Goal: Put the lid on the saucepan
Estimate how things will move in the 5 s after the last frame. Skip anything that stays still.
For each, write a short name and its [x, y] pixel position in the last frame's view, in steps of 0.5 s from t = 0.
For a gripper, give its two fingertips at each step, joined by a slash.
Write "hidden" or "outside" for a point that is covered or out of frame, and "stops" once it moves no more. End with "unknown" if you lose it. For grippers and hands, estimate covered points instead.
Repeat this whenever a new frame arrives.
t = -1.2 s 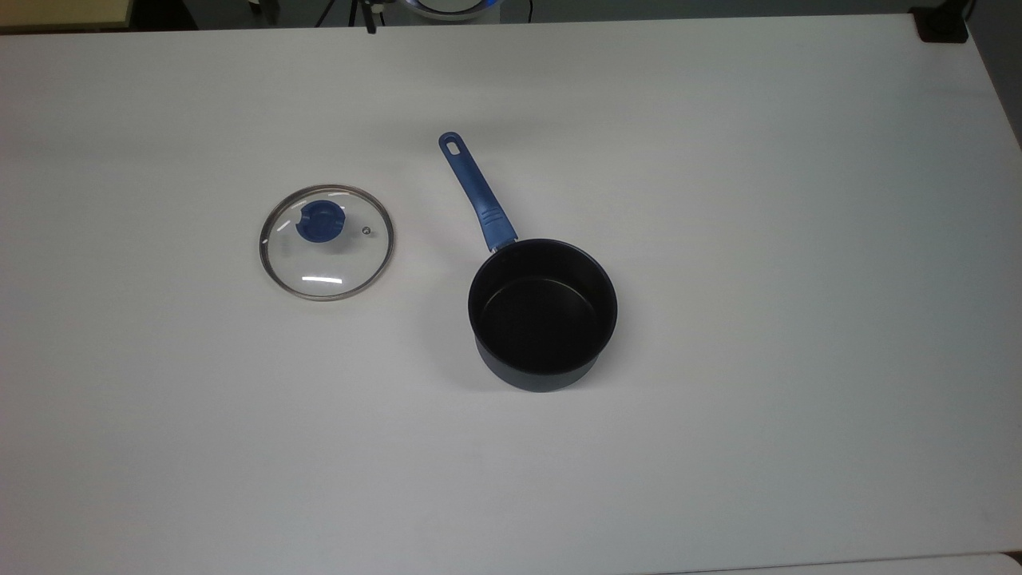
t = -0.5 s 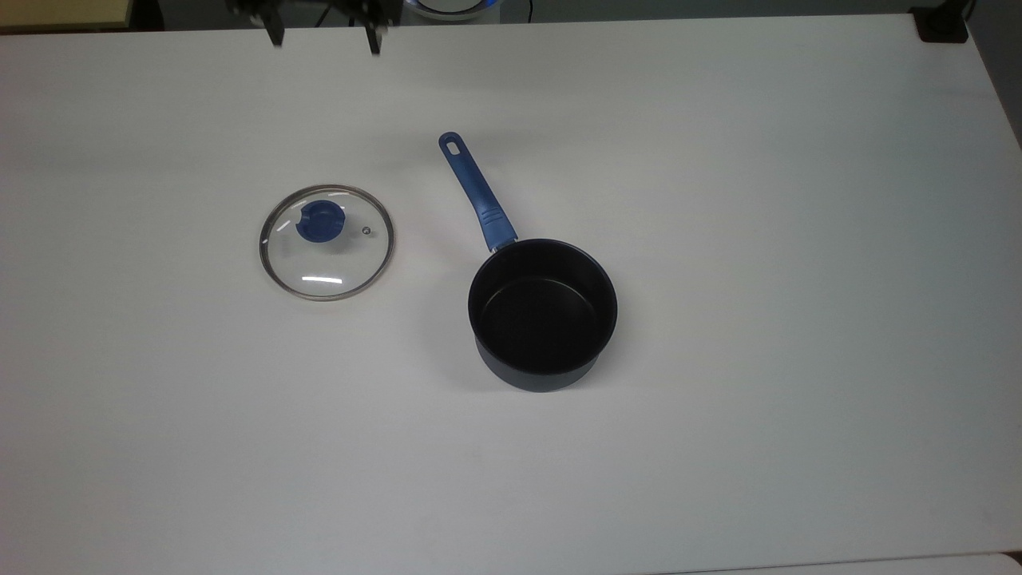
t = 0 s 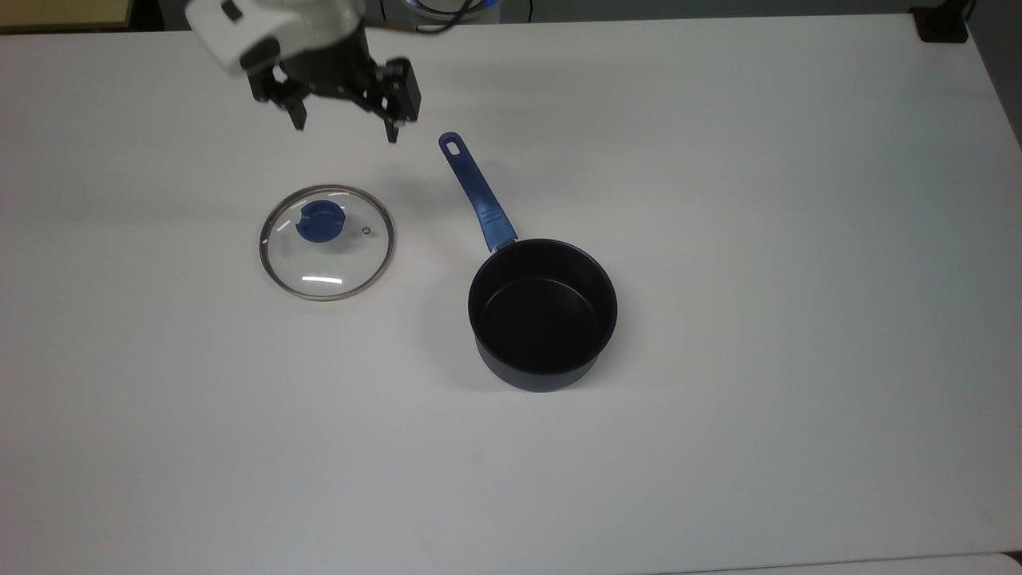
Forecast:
glass lid with blue knob: [326, 241] [326, 241] [326, 241] [324, 241] [320, 241] [313, 236] [310, 215] [455, 242] [510, 270] [520, 286] [536, 294]
robot gripper: [300, 128]/[393, 141] [311, 182]/[393, 192] [301, 212]/[375, 221] [288, 216]/[352, 224] [288, 218]/[341, 226] [280, 213]/[335, 223] [274, 185]/[335, 194] [429, 213]/[487, 222] [488, 240]/[545, 250] [498, 256]/[556, 265] [513, 265]/[570, 274]

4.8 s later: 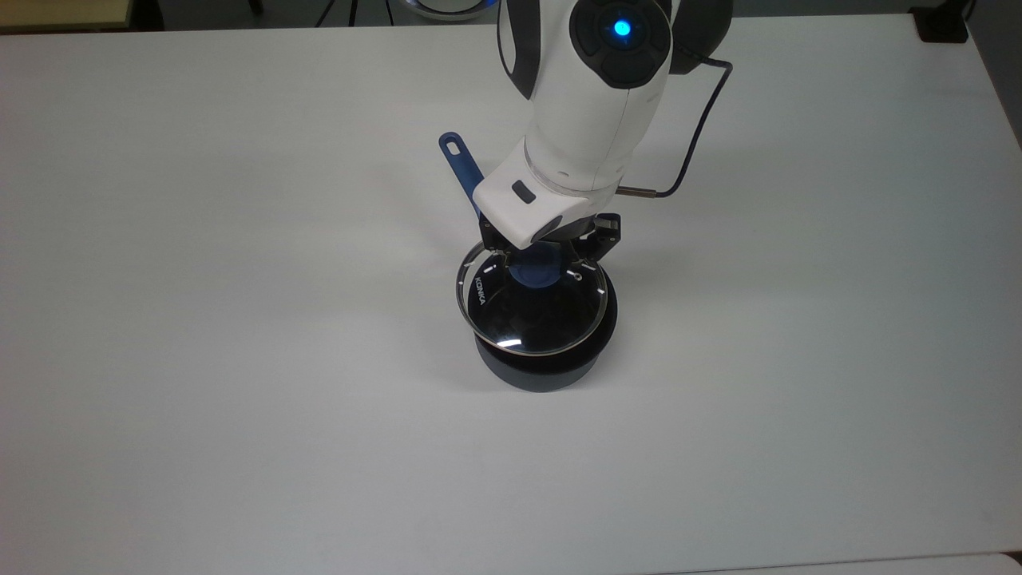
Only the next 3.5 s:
glass lid with blue knob: [532, 294] [544, 295] [548, 298] [551, 307] stops
robot gripper: [509, 264]/[567, 273] [521, 268]/[577, 277] [526, 271]/[582, 281] [528, 281]/[584, 291] [523, 289]/[583, 297] [514, 286]/[590, 299] [510, 262]/[597, 274] [465, 163]/[559, 173]

